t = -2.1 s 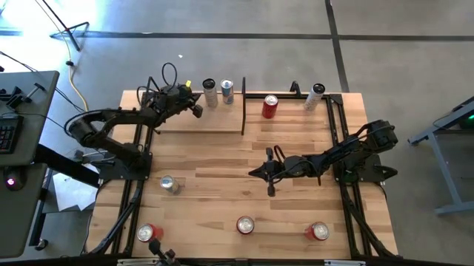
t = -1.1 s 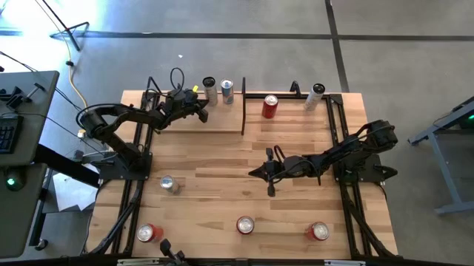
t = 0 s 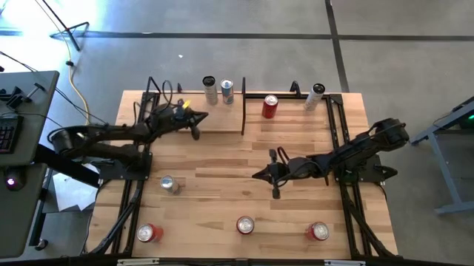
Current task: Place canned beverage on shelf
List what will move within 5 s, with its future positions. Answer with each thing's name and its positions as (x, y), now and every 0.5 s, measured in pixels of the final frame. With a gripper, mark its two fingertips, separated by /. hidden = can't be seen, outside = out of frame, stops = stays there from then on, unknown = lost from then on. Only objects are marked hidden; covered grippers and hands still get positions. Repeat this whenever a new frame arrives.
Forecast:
red soda can: (245, 225) (245, 225) (245, 225) (245, 225) (242, 218) (238, 210) (230, 185) (219, 166) (212, 156) stops
robot's left gripper: (208, 114)/(208, 114) (209, 122)/(209, 122) (209, 123)/(209, 123) (209, 124)/(209, 124) (209, 124)/(209, 124) (210, 130)/(210, 130) (210, 131)/(210, 131) (203, 130)/(203, 130) stops
robot's right gripper: (252, 176)/(252, 176) (252, 199)/(251, 194) (243, 224)/(241, 208) (243, 232)/(241, 215) (242, 234)/(240, 217) (240, 229)/(237, 215) (227, 187)/(224, 175) (218, 163)/(216, 151) (209, 158)/(206, 147) (207, 156)/(204, 144) (204, 154)/(202, 140)

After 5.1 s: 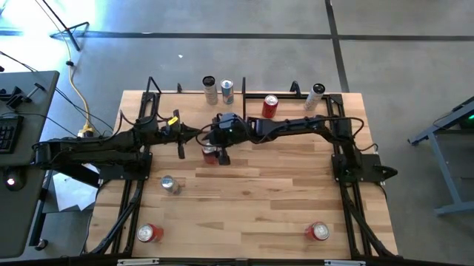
red soda can: (210, 153) (210, 153) (210, 153) (210, 153) (210, 153) (211, 154) (211, 154) (212, 153) (206, 144) (198, 122) (194, 105)
robot's left gripper: (202, 131)/(202, 131) (203, 137)/(203, 137) (205, 141)/(206, 147) (209, 138)/(213, 153) (210, 138)/(214, 153) (209, 140)/(213, 155) (208, 139)/(212, 154) (212, 142)/(216, 156) (207, 136)/(211, 148) (192, 107)/(198, 118) (190, 93)/(197, 102)
robot's right gripper: (205, 154)/(204, 141) (228, 169)/(228, 168) (236, 172)/(236, 172) (236, 177)/(236, 177) stops

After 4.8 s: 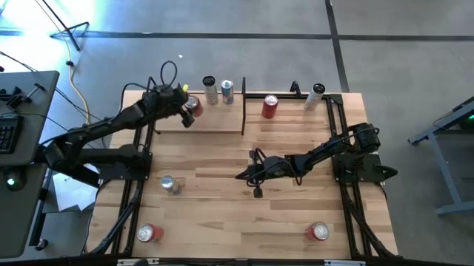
red soda can: (194, 106) (193, 103) (193, 101) (193, 101) (193, 101) (193, 101) (193, 101) (193, 101) (193, 98) stops
robot's left gripper: (190, 96)/(197, 106) (188, 91)/(196, 101) (188, 89)/(197, 100) (184, 85)/(194, 96) (177, 89)/(187, 98) (183, 106)/(187, 108) (189, 111)/(189, 111) (193, 110)/(193, 110) (192, 104)/(192, 104) (196, 100)/(196, 100) (200, 107)/(200, 107)

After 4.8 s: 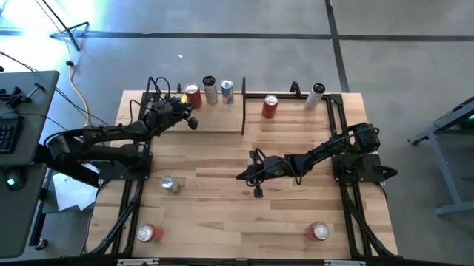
robot's left gripper: (197, 103)/(197, 103) (204, 115)/(204, 115) (209, 124)/(209, 124) (209, 124)/(209, 124) (209, 124)/(209, 124) (213, 147)/(213, 147) (213, 159)/(213, 159) (203, 175)/(203, 175) (162, 208)/(162, 208) (154, 217)/(155, 226) (144, 226)/(147, 241)
robot's right gripper: (236, 178)/(236, 178) (236, 178)/(236, 178) (236, 178)/(236, 178) (236, 178)/(236, 178) (237, 181)/(237, 181) (253, 188)/(253, 188) (270, 186)/(270, 186) (268, 180)/(268, 180) (268, 178)/(268, 178) (268, 180)/(268, 180) (269, 185)/(269, 185)

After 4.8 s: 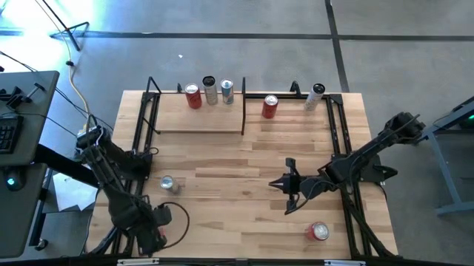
red can with blue label: (150, 233) (150, 233) (150, 233) (150, 233) (151, 233) (155, 234) (158, 237) (161, 239) (161, 242) (159, 243) hidden
robot's left gripper: (147, 221)/(149, 236) (144, 226)/(147, 242) (145, 225)/(148, 240) (146, 225)/(149, 240) (141, 223)/(144, 238) (151, 221)/(154, 236) (154, 223)/(156, 234) (156, 225)/(156, 226) (162, 229)/(162, 229) (179, 234)/(179, 234) (160, 237)/(170, 243)

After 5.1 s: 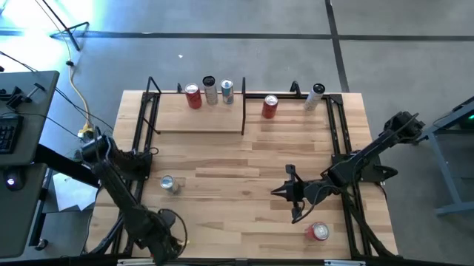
red can with blue label: hidden (169, 237) (189, 227) (199, 221) (203, 215) (210, 213) (211, 216) (212, 219) (213, 222) (215, 217) (218, 211)
robot's left gripper: (155, 239)/(167, 246) (160, 236)/(173, 245) (182, 220)/(192, 231) (192, 217)/(199, 227) (198, 209)/(203, 220) (201, 210)/(204, 218) (211, 207)/(215, 220) (213, 207)/(216, 220) (217, 209)/(219, 222) (219, 208)/(219, 216) (205, 205)/(205, 205)
robot's right gripper: (271, 193)/(271, 193) (271, 193)/(271, 193) (271, 193)/(271, 193) (271, 193)/(271, 193) (264, 197)/(264, 197) (253, 205)/(253, 195) (252, 206)/(252, 192) (252, 205)/(252, 192) (252, 205)/(252, 192) (252, 205)/(252, 192) (243, 210)/(243, 199)

